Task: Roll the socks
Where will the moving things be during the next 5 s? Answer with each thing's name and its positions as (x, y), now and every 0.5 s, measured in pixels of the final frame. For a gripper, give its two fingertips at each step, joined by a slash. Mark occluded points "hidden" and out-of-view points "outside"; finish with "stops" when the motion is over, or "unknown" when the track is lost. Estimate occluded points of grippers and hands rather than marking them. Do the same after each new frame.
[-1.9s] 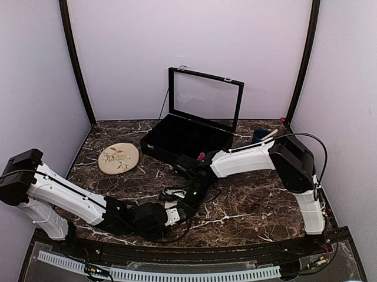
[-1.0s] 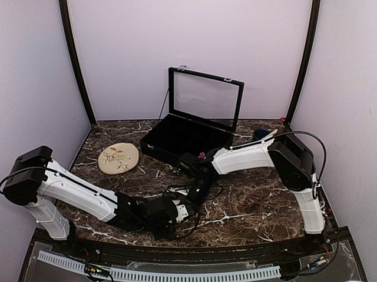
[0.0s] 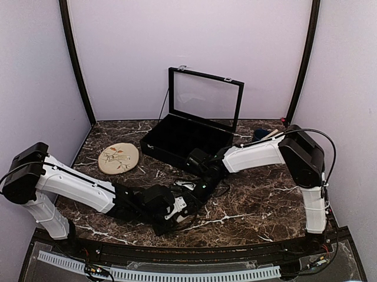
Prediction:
beige and brown striped socks: (178, 211) (176, 211) (174, 214) (172, 216) (170, 218) (169, 218) (169, 218) (169, 218) (167, 218) (165, 219) (163, 217)
robot's left gripper: (175, 222)/(175, 223) (173, 220)/(173, 221) (174, 223)/(174, 223) (171, 225)/(172, 226) (169, 227)/(169, 227) (168, 228)/(168, 228) (168, 227)/(169, 227) (168, 227)/(168, 227) (163, 218)/(167, 216) (149, 202)/(155, 201) (138, 199)/(144, 200)
robot's right gripper: (183, 216)/(186, 214) (190, 215)/(193, 212) (196, 210)/(200, 207) (197, 205)/(200, 201) (186, 226)/(187, 220) (179, 226)/(180, 218) (178, 230)/(179, 221) (175, 227)/(175, 223) (175, 225)/(175, 225) stops

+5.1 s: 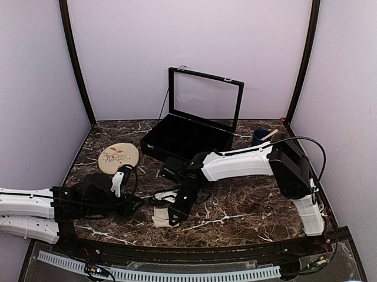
beige and brown striped socks: (163, 217) (166, 216) (167, 216) (168, 216) (169, 216) (170, 215) (171, 214) (172, 214) (172, 213) (169, 213) (167, 216)
robot's left gripper: (137, 200)/(144, 202) (146, 204)/(153, 209) (158, 215)/(165, 225) (162, 219)/(168, 229) (163, 223)/(166, 229) (160, 217)/(167, 228) (161, 216)/(168, 226) (167, 222)/(168, 223) (168, 222)/(169, 224) (165, 222)/(166, 223) (164, 222)/(165, 223)
robot's right gripper: (172, 224)/(172, 224) (173, 223)/(173, 223) (173, 223)/(174, 222) (174, 223)/(174, 222) (174, 223)/(174, 222) (174, 222)/(175, 222) (176, 221)/(176, 221) (176, 221)/(177, 221) (176, 217)/(178, 216) (178, 207)/(181, 205) (180, 197)/(183, 195)

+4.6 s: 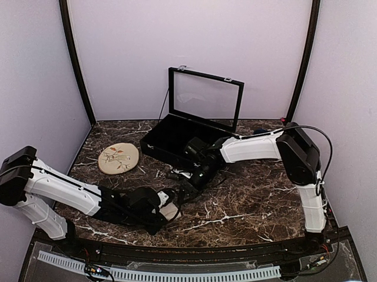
beige and brown striped socks: (168, 213) (167, 217) (165, 220) (164, 224) (163, 227) (162, 228) (162, 228) (159, 227) stops
robot's left gripper: (165, 222)/(166, 223) (164, 222)/(164, 223) (165, 228)/(166, 228) (162, 235)/(162, 235) (160, 238)/(161, 238) (159, 238)/(159, 238) (158, 238)/(158, 238) (153, 225)/(158, 224) (135, 207)/(142, 206) (128, 208)/(134, 209) (137, 218)/(144, 223)
robot's right gripper: (179, 204)/(181, 202) (182, 195)/(184, 193) (180, 202)/(183, 198) (177, 215)/(179, 209) (172, 235)/(173, 226) (170, 238)/(169, 229) (169, 237)/(169, 231) (168, 232)/(168, 232) (165, 231)/(165, 230) stops

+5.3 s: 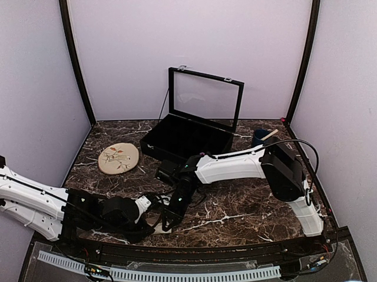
beige and brown striped socks: (158, 226) (160, 225) (161, 224) hidden hidden hidden (185, 215) stops
robot's left gripper: (146, 223)/(154, 231) (152, 223)/(160, 234) (158, 223)/(165, 232) (159, 226)/(167, 235) (161, 230)/(166, 235) (166, 228)/(169, 231) (172, 217)/(179, 223) (165, 215)/(174, 226) (172, 205)/(180, 218) (174, 207)/(182, 221) (178, 208)/(185, 219)
robot's right gripper: (165, 229)/(165, 229) (165, 230)/(165, 229) (167, 231)/(167, 231) (168, 231)/(168, 230) (169, 231)/(169, 231) (175, 230)/(175, 230) (189, 220)/(189, 220) (191, 216)/(192, 216) (188, 218)/(189, 217) stops

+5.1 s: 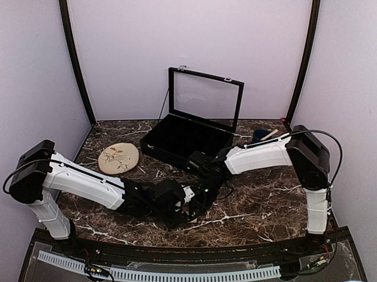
robot's left gripper: (178, 209)/(186, 219) (162, 212)/(172, 223) (160, 209)/(170, 220) (165, 207)/(175, 220) (167, 205)/(178, 219) (168, 204)/(179, 216) (168, 201)/(178, 212) (175, 209)/(180, 214) (178, 214)/(178, 215) (175, 214)/(175, 214) (171, 215)/(172, 215)
robot's right gripper: (190, 219)/(191, 218) (192, 216)/(192, 216) (193, 216)/(193, 216) (193, 217)/(193, 217) (193, 217)/(193, 217) (193, 218)/(193, 217) (193, 218)/(193, 218) (192, 218)/(193, 218) (192, 219)/(192, 218) (191, 213)/(193, 212) (192, 208)/(195, 207)

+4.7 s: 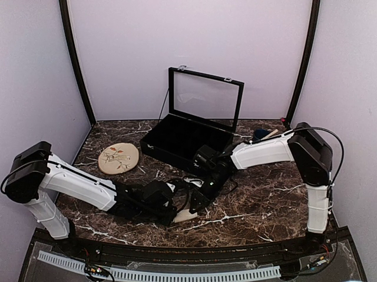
beige and brown striped socks: (184, 215) (183, 214) (183, 214) (183, 214) (188, 210) (190, 208) (189, 208) (185, 208) (180, 209) stops
robot's left gripper: (174, 214)/(174, 214) (171, 215)/(172, 215) (171, 215)/(171, 215) (172, 215)/(172, 216) (174, 213)/(174, 214) (180, 210)/(180, 211) (180, 210)/(180, 211) (179, 210)/(180, 211) (166, 206)/(171, 208) (150, 207)/(157, 209) (152, 210)/(161, 214)
robot's right gripper: (191, 212)/(194, 210) (194, 204)/(197, 202) (201, 206)/(205, 201) (197, 211)/(201, 203) (198, 221)/(201, 210) (196, 224)/(198, 212) (195, 216)/(197, 205) (194, 212)/(194, 208) (188, 214)/(188, 212) (188, 214)/(189, 213) (186, 212)/(187, 211)

